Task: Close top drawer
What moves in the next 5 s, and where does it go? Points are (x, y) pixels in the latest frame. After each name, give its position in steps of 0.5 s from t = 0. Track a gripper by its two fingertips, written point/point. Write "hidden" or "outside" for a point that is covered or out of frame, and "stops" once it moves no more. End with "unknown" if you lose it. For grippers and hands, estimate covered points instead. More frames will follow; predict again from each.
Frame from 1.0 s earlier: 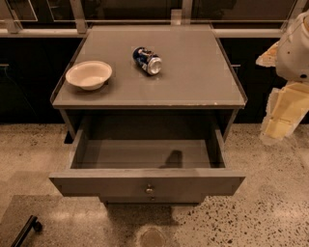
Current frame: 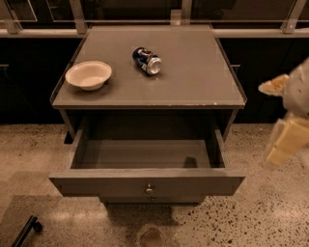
gray top drawer: (148, 157) (148, 157) (148, 157) (148, 157) (148, 157) (148, 155) (149, 150) (149, 144) (149, 144) (149, 141) (149, 137)
robot gripper with yellow fingers: (259, 88)/(269, 166) (247, 139)/(248, 196) (237, 162)/(235, 189) (232, 175)/(231, 181) (229, 185)/(229, 189) (221, 182)/(221, 186) (213, 174)/(212, 177) (211, 161)/(211, 164) (210, 161)/(210, 164) (204, 152)/(203, 156) (196, 144)/(196, 148)

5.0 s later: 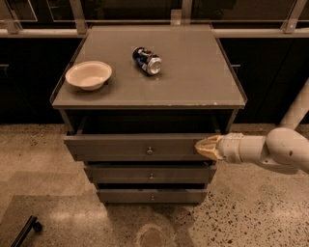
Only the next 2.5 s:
robot gripper with yellow fingers: (196, 144)/(196, 148) (192, 141)/(191, 145) (195, 144)/(194, 148) (200, 147)/(200, 150) (206, 149)/(205, 152) (210, 151)/(209, 153)

